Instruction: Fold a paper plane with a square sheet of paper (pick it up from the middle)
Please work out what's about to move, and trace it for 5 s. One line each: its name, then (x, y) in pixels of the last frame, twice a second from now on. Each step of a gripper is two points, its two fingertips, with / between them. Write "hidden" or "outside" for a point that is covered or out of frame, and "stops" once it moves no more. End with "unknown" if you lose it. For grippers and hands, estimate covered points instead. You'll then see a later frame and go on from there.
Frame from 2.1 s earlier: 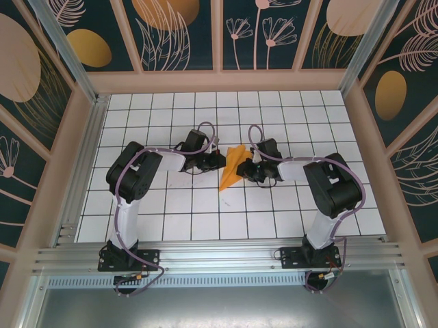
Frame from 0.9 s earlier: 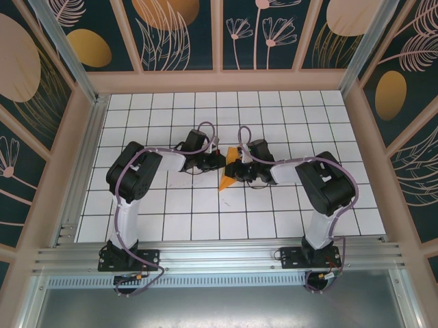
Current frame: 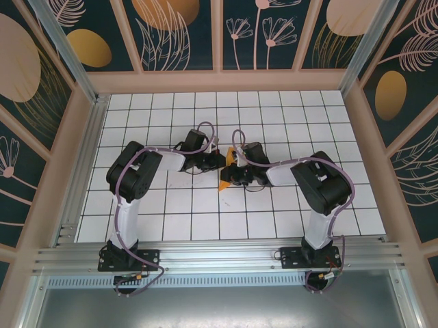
robot's left gripper: (226, 164)/(226, 164) (226, 164)/(226, 164) (226, 164)/(226, 164) (226, 164)/(226, 163) (225, 164)/(226, 163) (217, 171)/(220, 169) (221, 177)/(223, 176) stops
robot's right gripper: (219, 177)/(221, 178) (218, 180)/(220, 181) (218, 177)/(222, 178) (231, 171)/(236, 172) (229, 172)/(233, 173) stops

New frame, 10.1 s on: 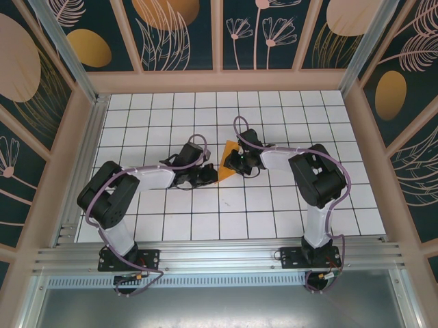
robot's left gripper: (217, 179)/(218, 179) (220, 177)/(220, 177) (219, 177)/(219, 177) (219, 177)/(220, 177) (220, 177)/(220, 177) (220, 177)/(220, 177) (221, 174)/(222, 174) stops
robot's right gripper: (227, 168)/(231, 170) (227, 168)/(231, 170) (229, 164)/(235, 168) (232, 159)/(236, 160) (228, 164)/(231, 165) (228, 161)/(232, 162) (229, 160)/(232, 162) (230, 160)/(232, 162) (231, 158)/(234, 159) (236, 145)/(239, 147) (246, 131)/(249, 133)

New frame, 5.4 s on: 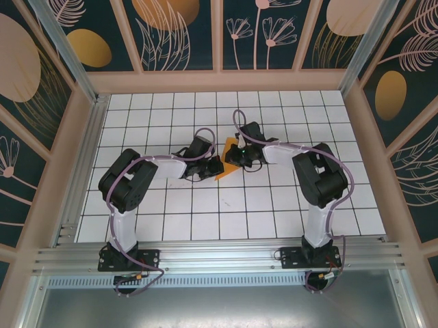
orange folded paper: (233, 156) (233, 156) (233, 156) (232, 157) (231, 157) (230, 157) (230, 157) (241, 152) (256, 147) (259, 150) (234, 164)
robot's left gripper: (222, 171)/(222, 171) (221, 171)/(221, 171) (221, 171)/(221, 171) (221, 171)/(221, 171) (213, 161)/(219, 158) (211, 168)/(217, 165) (206, 168)/(214, 164) (190, 167)/(203, 159) (160, 155)/(177, 143) (140, 148)/(155, 133) (122, 113)/(140, 99)
robot's right gripper: (226, 160)/(228, 161) (229, 162)/(230, 162) (242, 144)/(243, 145) (244, 141)/(246, 142) (236, 150)/(245, 154) (233, 153)/(240, 158) (230, 150)/(235, 154) (232, 152)/(233, 152) (252, 132)/(252, 132) (246, 150)/(247, 150) (218, 172)/(221, 169)

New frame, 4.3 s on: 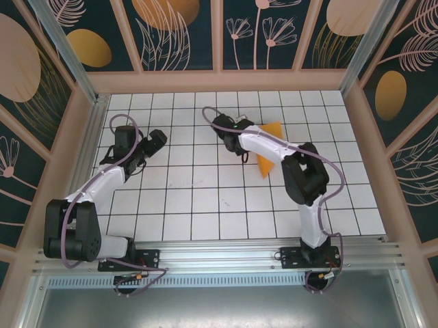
orange folded paper: (269, 145) (244, 159) (219, 172) (217, 172) (217, 172) (217, 169) (218, 164) (218, 156) (217, 144) (211, 137) (210, 147)
robot's left gripper: (146, 151)/(162, 138) (125, 120)/(142, 105) (124, 117)/(142, 103) (131, 139)/(147, 125) (147, 160)/(163, 146) (158, 164)/(172, 152) (169, 172)/(181, 159) (196, 175)/(205, 164) (203, 166)/(210, 157) (204, 150)/(208, 146) (203, 146)/(204, 145)
robot's right gripper: (254, 142)/(254, 141) (225, 165)/(226, 164) (215, 171)/(221, 167) (183, 163)/(195, 159) (223, 155)/(232, 155) (217, 159)/(224, 159) (221, 154)/(221, 155) (224, 140)/(225, 140) (224, 130)/(224, 130) (220, 122)/(220, 123) (220, 121)/(220, 122)

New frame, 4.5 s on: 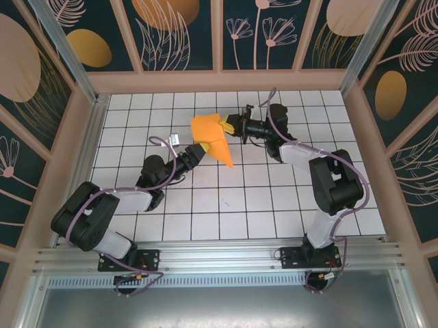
orange folded paper: (211, 137) (210, 147) (209, 156) (209, 164) (212, 164) (214, 165) (216, 165) (220, 163) stops
robot's left gripper: (204, 151)/(208, 146) (203, 146)/(204, 145) (204, 154)/(204, 154) (208, 169)/(209, 169) (206, 170)/(206, 169) (207, 170)/(207, 170) (207, 170)/(207, 170) (212, 168)/(214, 167) (217, 166)/(220, 164) (218, 166)/(222, 163) (215, 170)/(219, 167)
robot's right gripper: (220, 122)/(220, 123) (220, 121)/(220, 122) (233, 119)/(237, 131) (227, 148)/(239, 153) (222, 162)/(227, 163) (220, 166)/(221, 167) (222, 170)/(223, 170) stops

